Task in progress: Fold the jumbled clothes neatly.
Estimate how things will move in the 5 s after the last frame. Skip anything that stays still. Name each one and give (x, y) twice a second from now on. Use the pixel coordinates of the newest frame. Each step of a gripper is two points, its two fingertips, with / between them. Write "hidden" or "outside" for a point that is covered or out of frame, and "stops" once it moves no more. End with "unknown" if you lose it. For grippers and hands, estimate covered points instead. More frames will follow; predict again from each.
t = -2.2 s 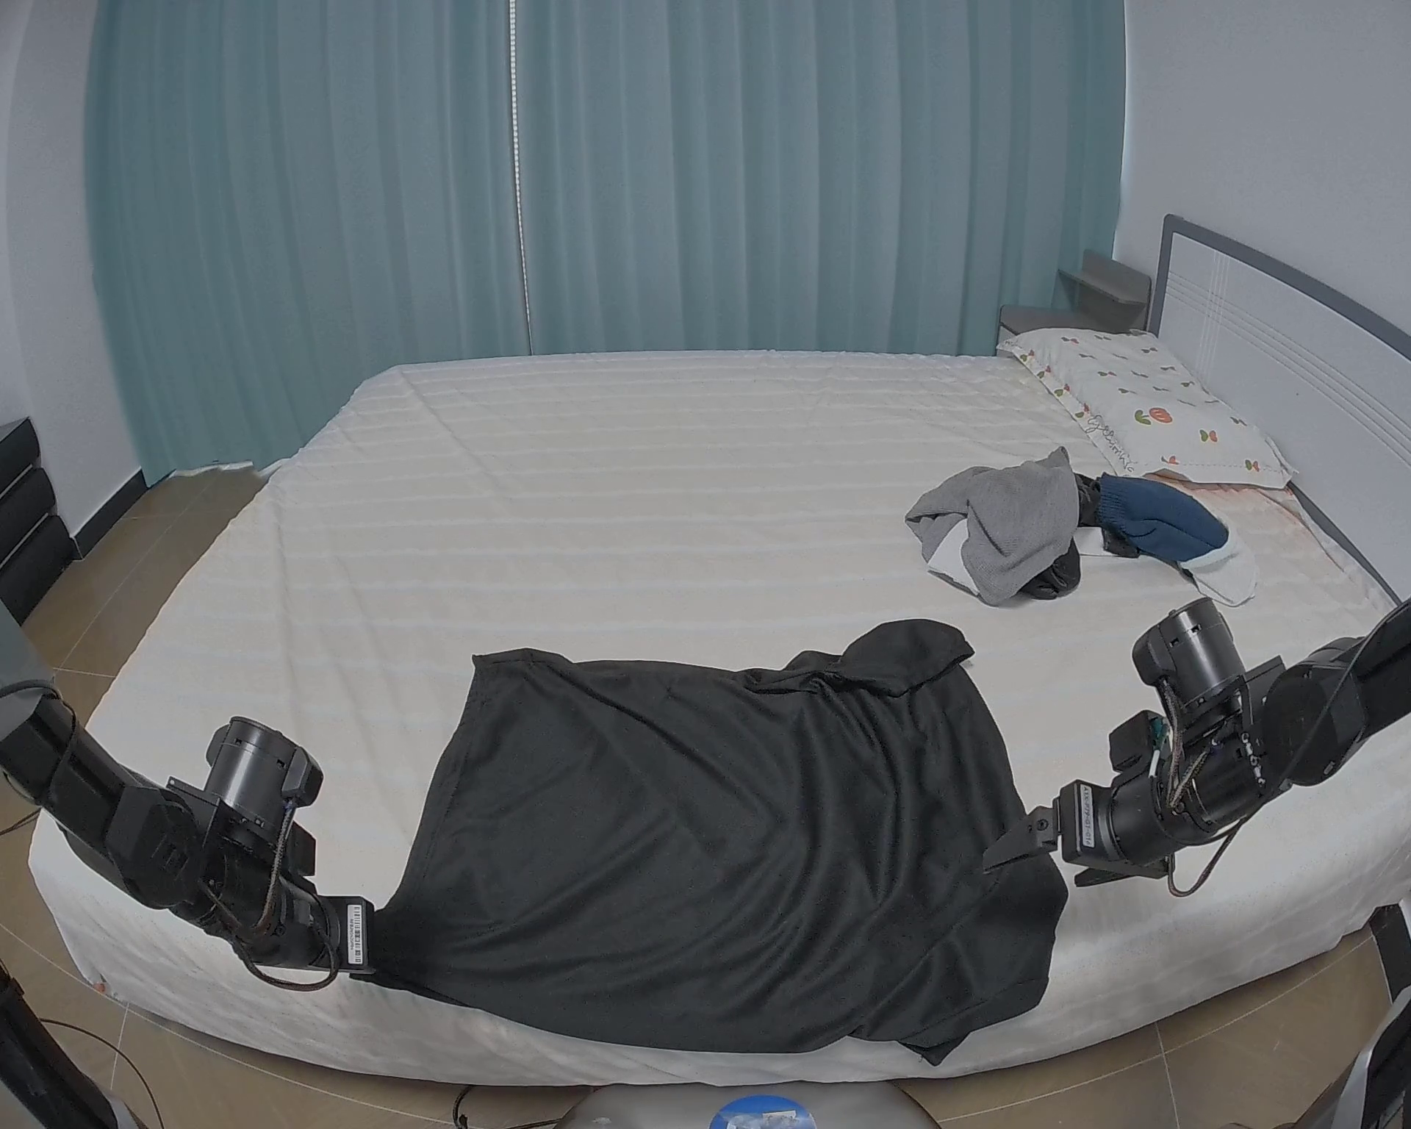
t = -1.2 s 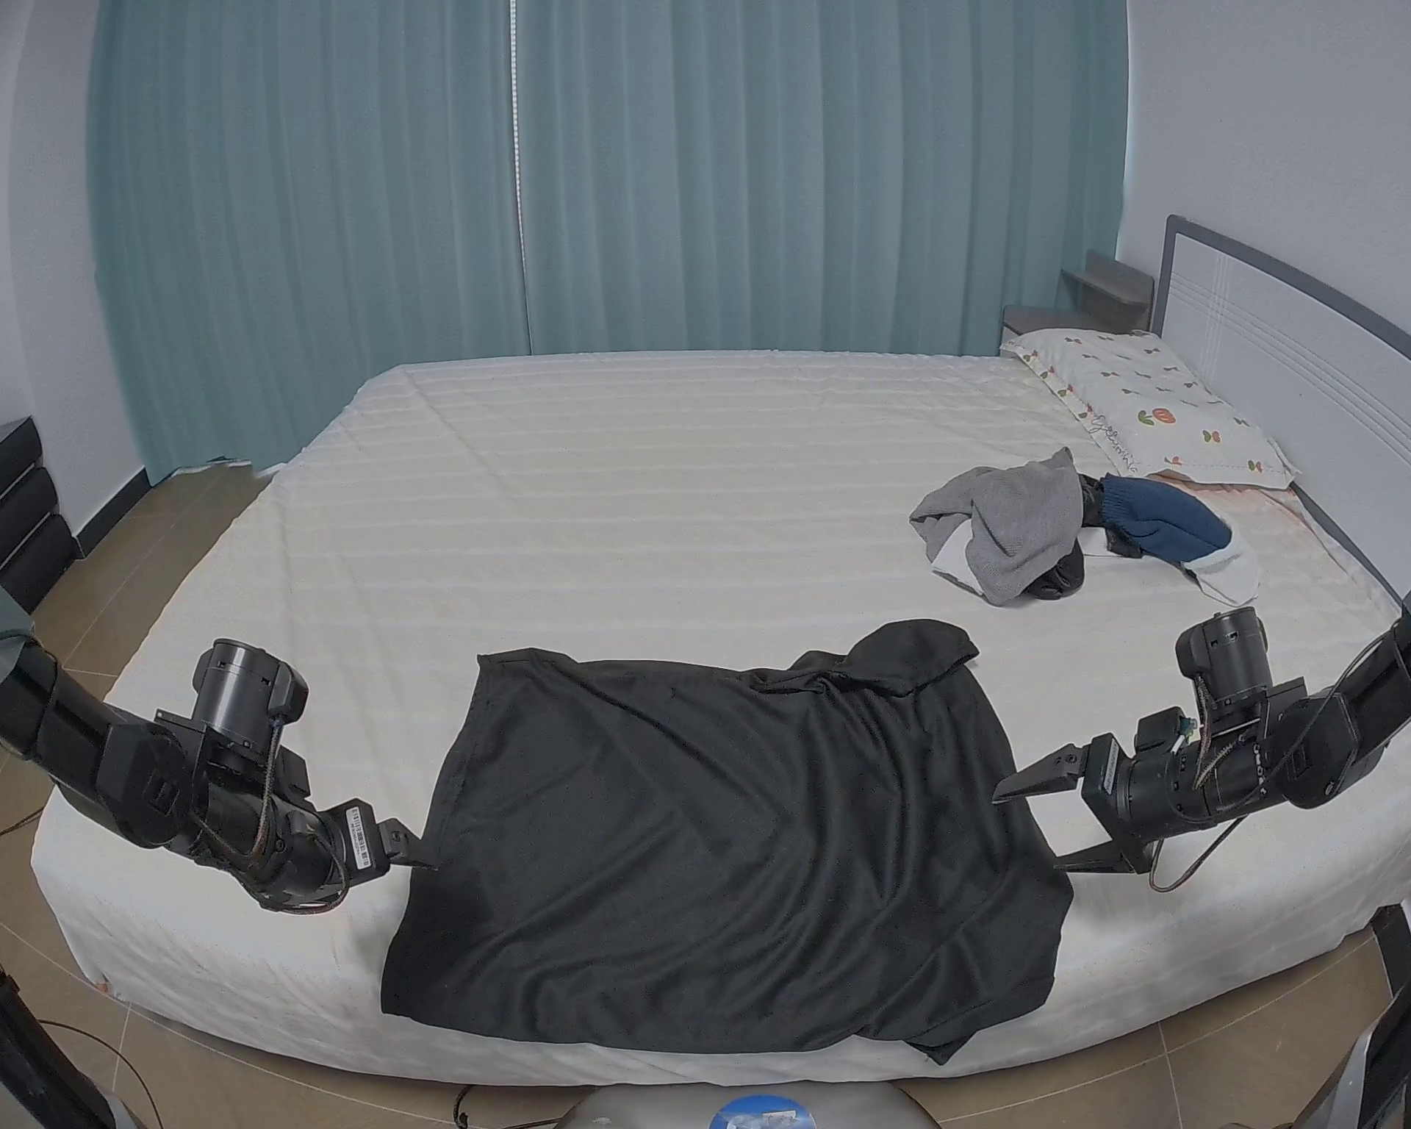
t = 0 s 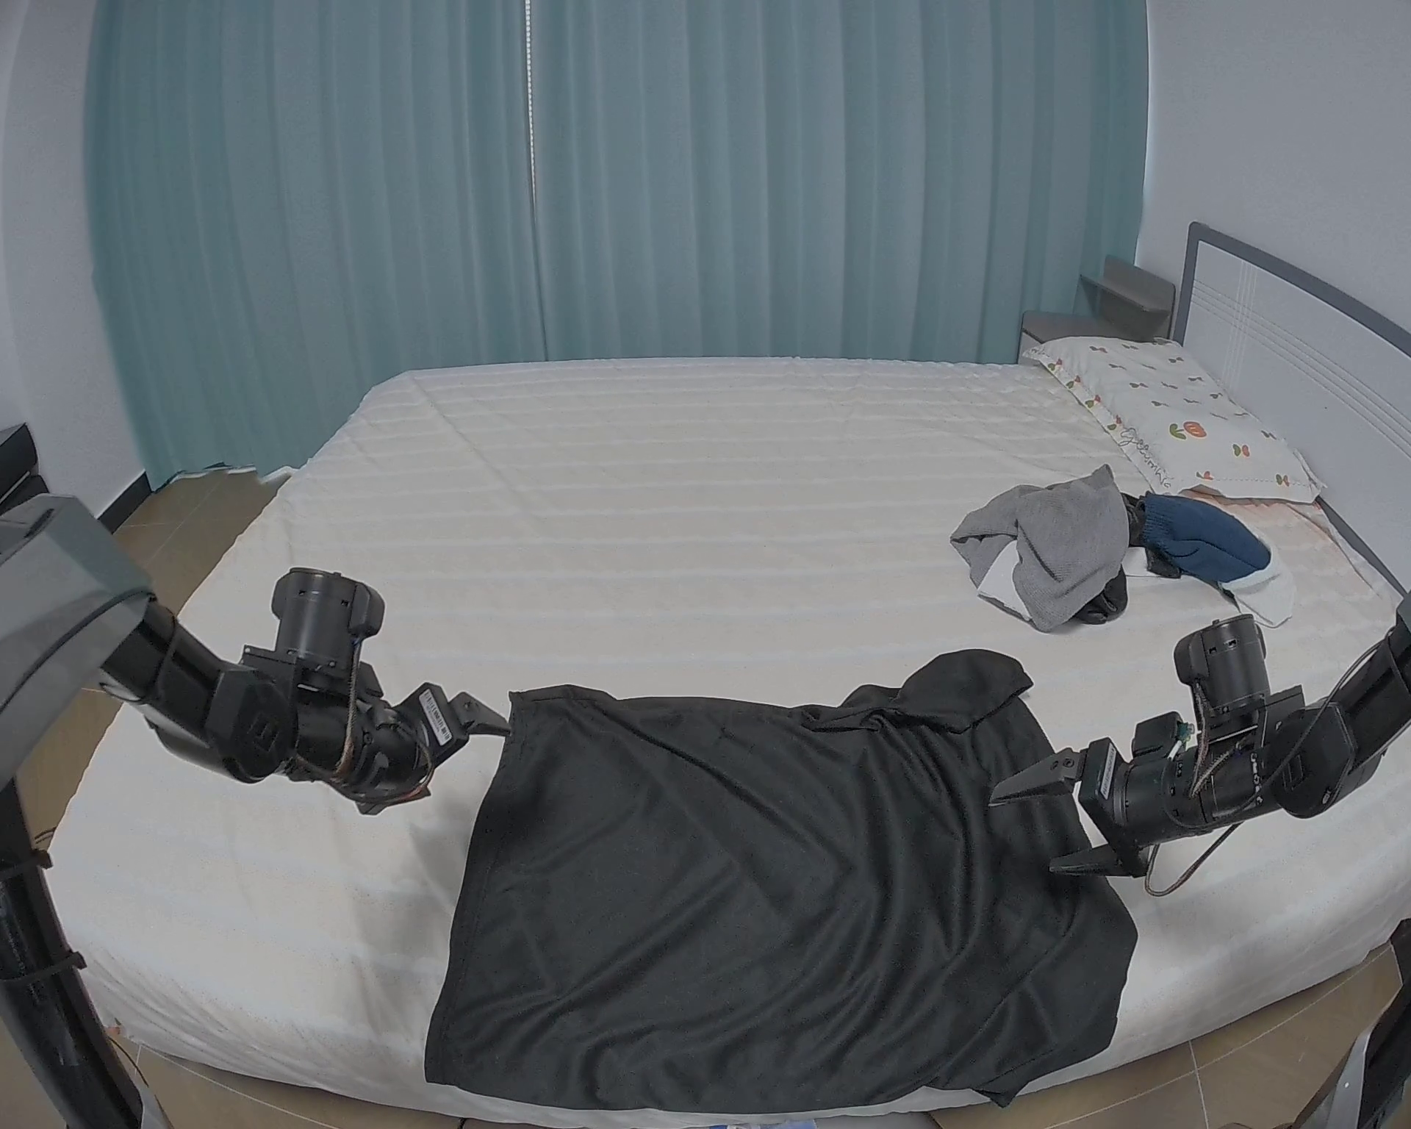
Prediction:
robot's left gripper: (433, 782)/(509, 723) (485, 697)/(549, 641) (494, 714)/(551, 662) (520, 686)/(523, 683) (478, 681)/(482, 677) (471, 674)/(474, 670) (467, 672)/(470, 668) (459, 663)/(462, 659) (449, 655)/(452, 650) stops
robot's right gripper: (998, 788)/(1055, 854) (1006, 783)/(1061, 850) (1019, 753)/(1070, 823) (979, 674)/(1031, 753) (937, 664)/(992, 734) (937, 602)/(985, 671) (959, 503)/(999, 568) (923, 596)/(974, 660) (861, 636)/(925, 693) (851, 631)/(912, 686) (859, 545)/(919, 589)

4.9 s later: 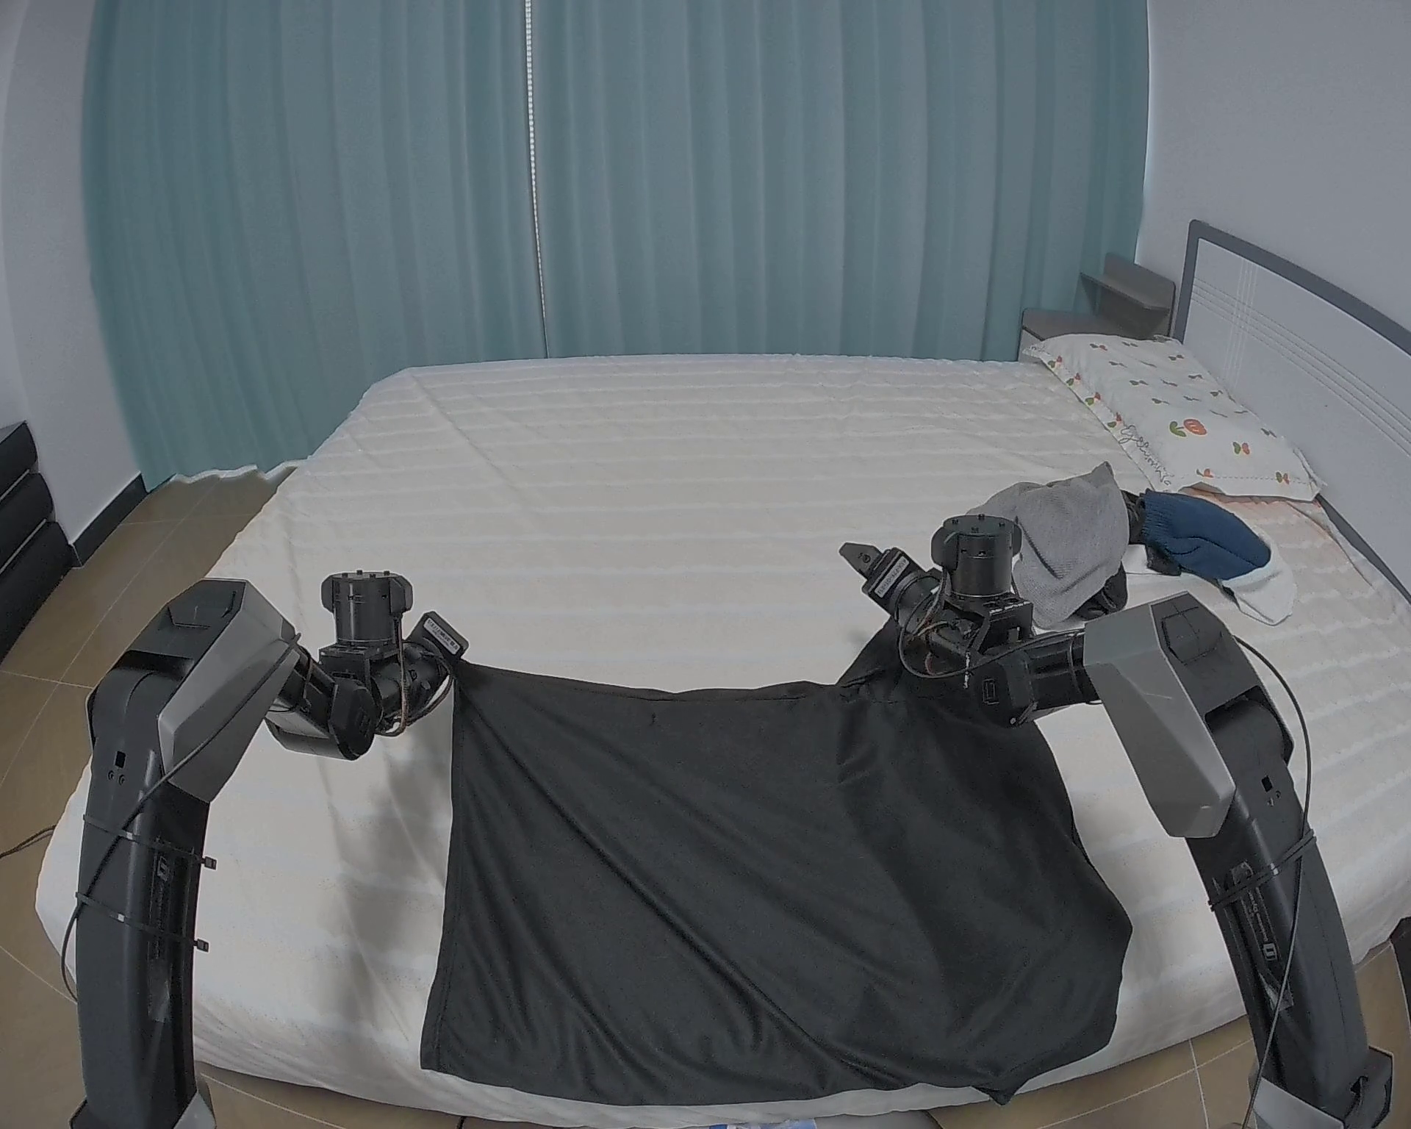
black T-shirt: (772, 875) (772, 873) (772, 873) (772, 873) (772, 873) (768, 872) (764, 870) (758, 867) (752, 865) (750, 862) (750, 844)
robot's left gripper: (449, 656)/(452, 652) (449, 656)/(452, 652) (446, 656)/(449, 652) (446, 659)/(449, 655) (446, 658)/(449, 654) (444, 654)/(447, 650) (440, 651)/(443, 647) (424, 652)/(427, 648) (405, 650)/(407, 646) (408, 652)/(411, 648) (408, 638)/(410, 634)
robot's right gripper: (854, 537)/(912, 586) (883, 572)/(945, 615) (957, 598)/(1017, 642) (962, 628)/(1019, 672) (953, 627)/(1008, 669) (982, 620)/(985, 622) (977, 613)/(998, 632) (943, 620)/(999, 664) (927, 611)/(983, 655) (944, 644)/(947, 647) (973, 566)/(976, 569)

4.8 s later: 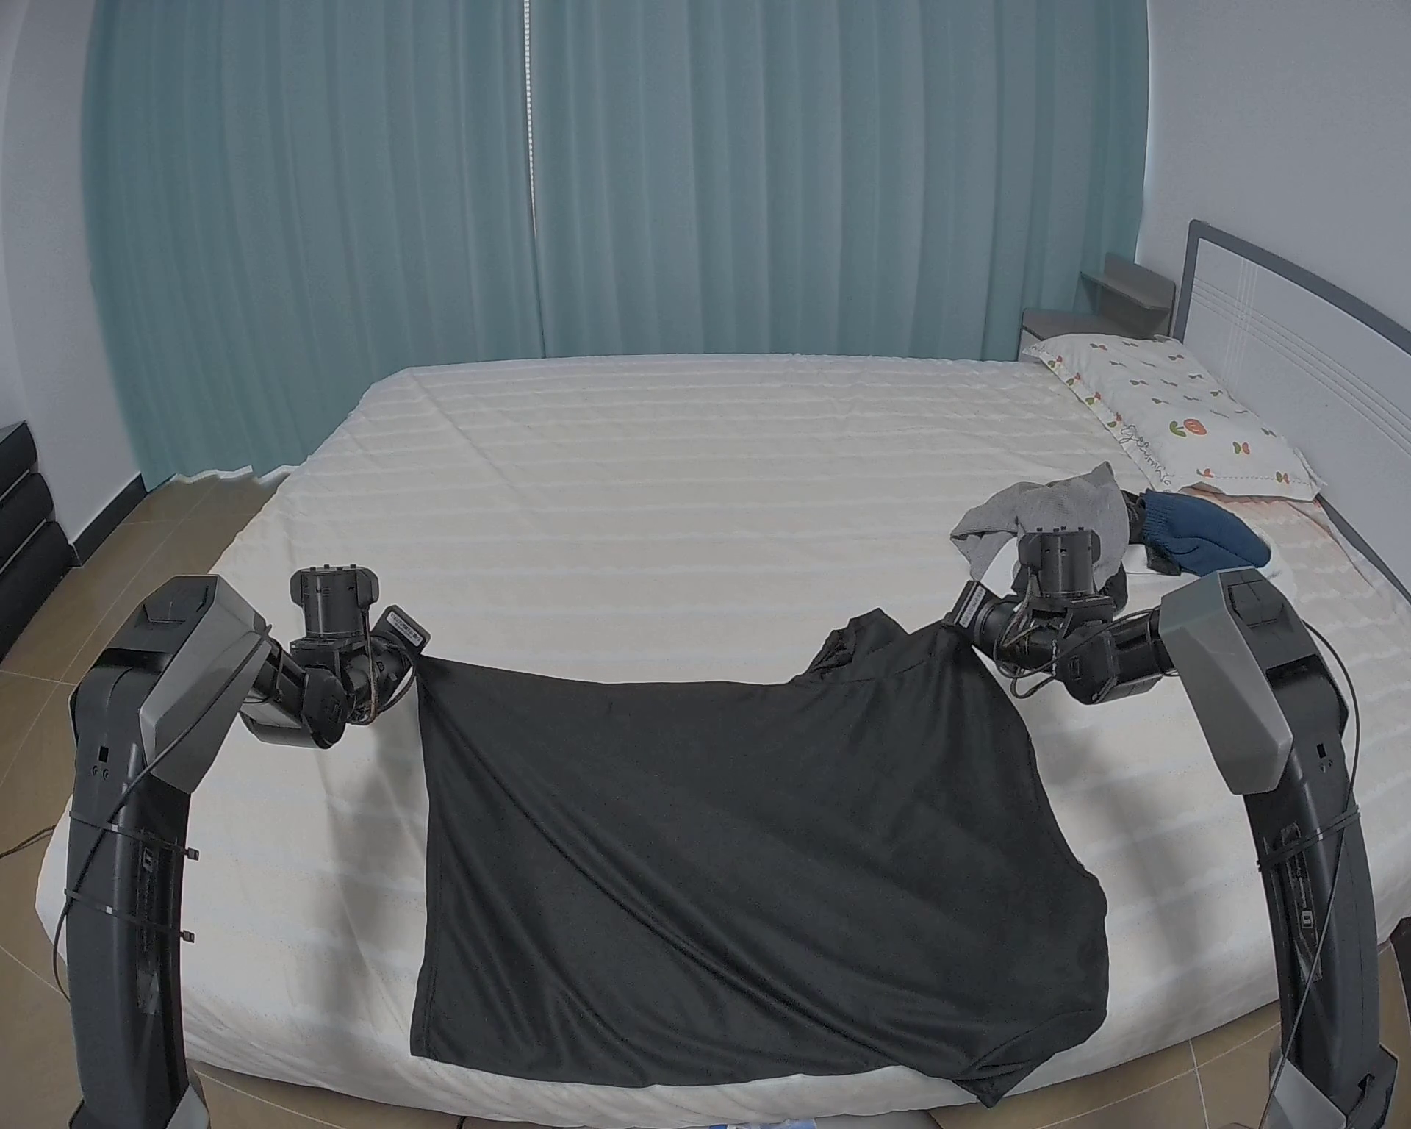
black T-shirt: (750, 860) (750, 820) (752, 818) (750, 833) (750, 836) (750, 836) (751, 813) (753, 785) (729, 776) (712, 780) (712, 783)
robot's left gripper: (408, 650)/(411, 646) (410, 610)/(413, 606) (423, 622)/(425, 618) (418, 656)/(447, 612) (399, 663)/(442, 596) (393, 672)/(439, 599) (396, 822)/(450, 745) (411, 872)/(460, 790) (408, 871)/(458, 790) (360, 934)/(427, 879) (351, 936)/(416, 881)
robot's right gripper: (958, 602)/(961, 604) (985, 533)/(988, 535) (997, 547)/(1000, 550) (961, 583)/(1009, 614) (982, 559)/(1038, 603) (1007, 633)/(1064, 685) (1025, 765)/(1081, 822) (1028, 800)/(1083, 857) (1023, 810)/(1080, 865) (1015, 821)/(1073, 874) (1014, 825)/(1072, 879)

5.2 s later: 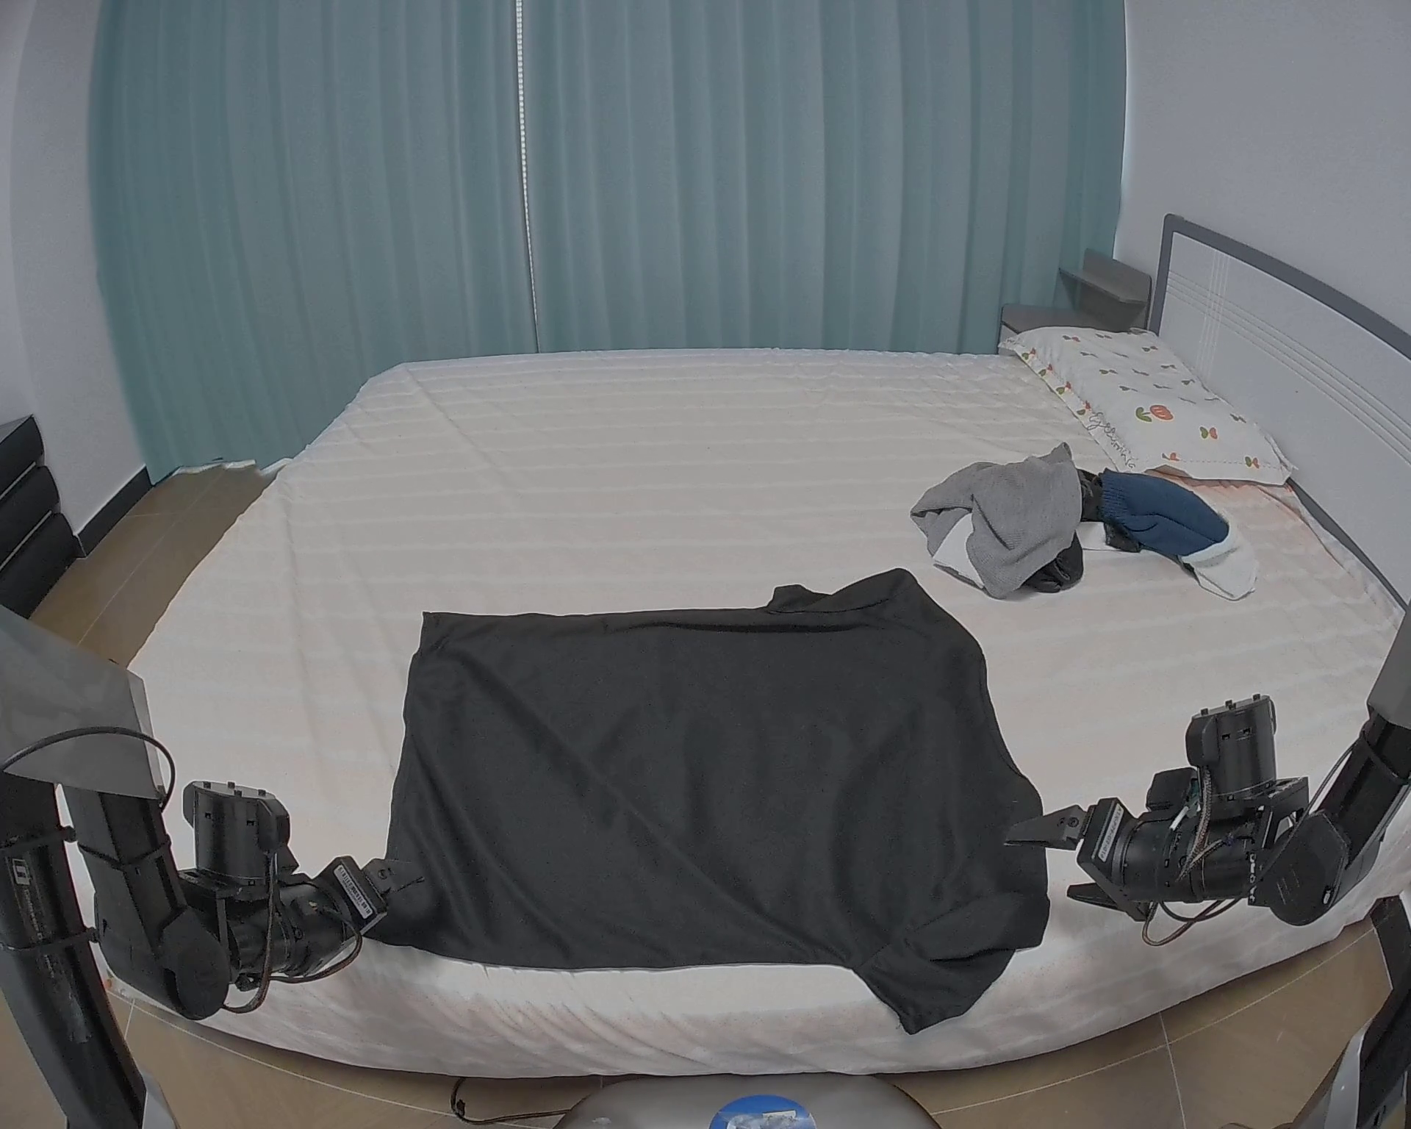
robot's left gripper: (354, 930)/(419, 877) (383, 929)/(401, 914) (364, 945)/(368, 943) (342, 949)/(346, 947) (346, 944)/(350, 942) (354, 942)/(358, 940) (355, 931)/(359, 928) stops
robot's right gripper: (1013, 827)/(1071, 880) (1012, 829)/(1071, 882) (1013, 829)/(1071, 883) (1015, 835)/(1074, 888) (1002, 821)/(1061, 874) (990, 800)/(1045, 848) (1016, 750)/(1019, 753) (993, 698)/(995, 701) (959, 685)/(1007, 733) (978, 763)/(1037, 812) (956, 847)/(1021, 883)

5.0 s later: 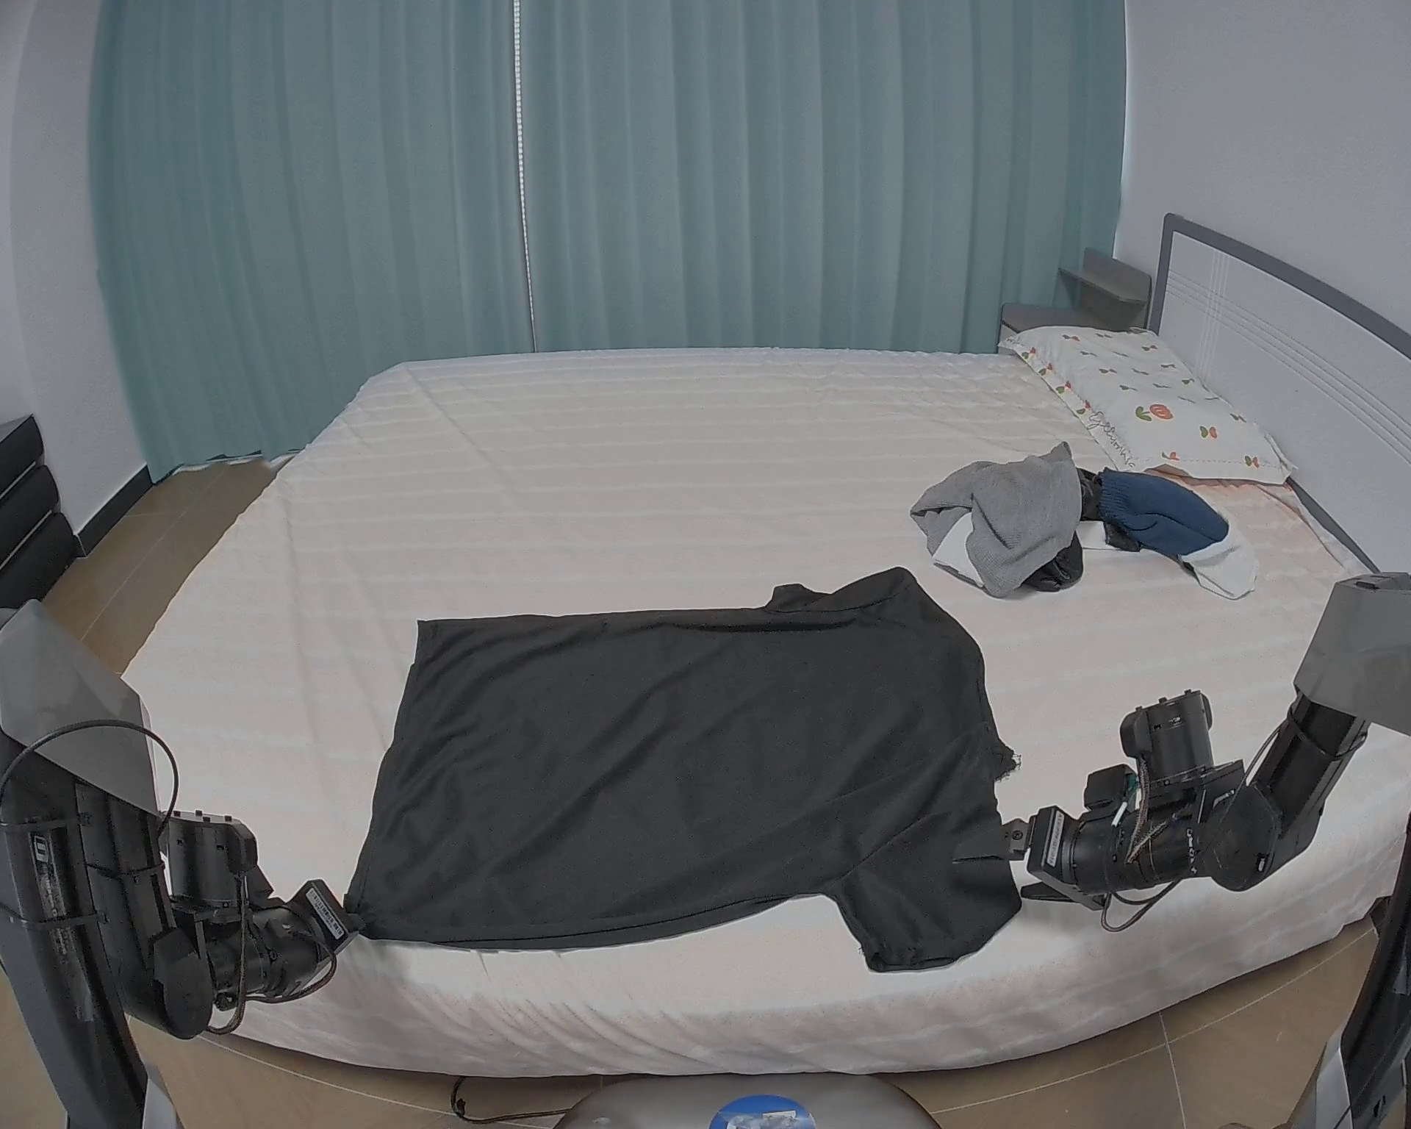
black T-shirt: (703, 770) (703, 770) (707, 775) (714, 789) (719, 800) (723, 816) (725, 836) (727, 856) (731, 874) (728, 865) (724, 820)
robot's left gripper: (357, 926)/(361, 923) (357, 925)/(360, 922) (357, 927)/(360, 924) (355, 934)/(358, 931) (354, 953)/(357, 950) (352, 984)/(356, 982) (343, 1024)/(347, 1023) (335, 1049)/(340, 1049) (333, 1064)/(338, 1064) (323, 1023)/(328, 1023) (307, 913)/(311, 910)
robot's right gripper: (956, 847)/(1021, 883) (973, 876)/(1003, 891) (1026, 916)/(1030, 918) (1055, 971)/(1059, 973) (1067, 1018)/(1071, 1019) (1077, 1033)/(1081, 1033) (1088, 1043)/(1092, 1043) (1092, 1061)/(1097, 1062) (1106, 1086)/(1110, 1086) (1108, 1024)/(1113, 1024) (1128, 873)/(1132, 874)

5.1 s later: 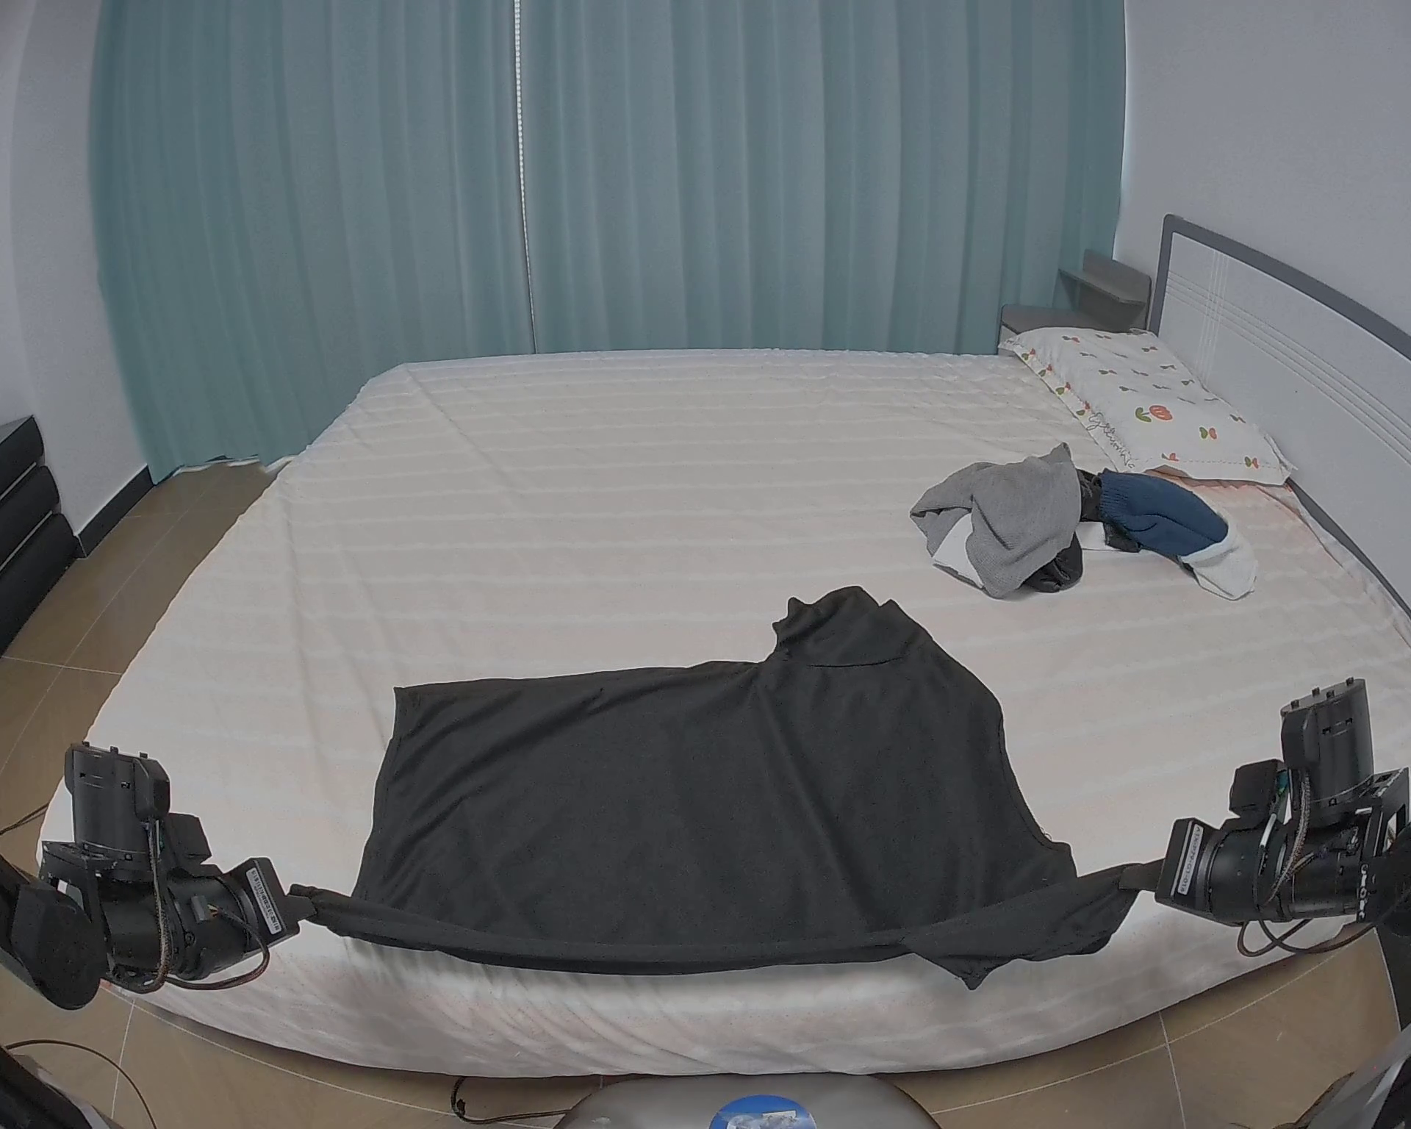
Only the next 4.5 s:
robot's left gripper: (305, 911)/(309, 909) (291, 901)/(295, 898) (298, 907)/(302, 905) (319, 869)/(323, 867) (344, 856)/(348, 853) (364, 853)/(368, 851) (344, 871)/(404, 837) (326, 865)/(391, 809) (338, 888)/(388, 816) (342, 901)/(391, 830)
robot's right gripper: (1128, 862)/(1133, 864) (1119, 861)/(1123, 863) (1125, 821)/(1129, 823) (1096, 774)/(1100, 776) (1067, 753)/(1071, 756) (1032, 755)/(1036, 758) (996, 758)/(1029, 776) (980, 711)/(1042, 783) (950, 763)/(1007, 842) (932, 760)/(982, 840)

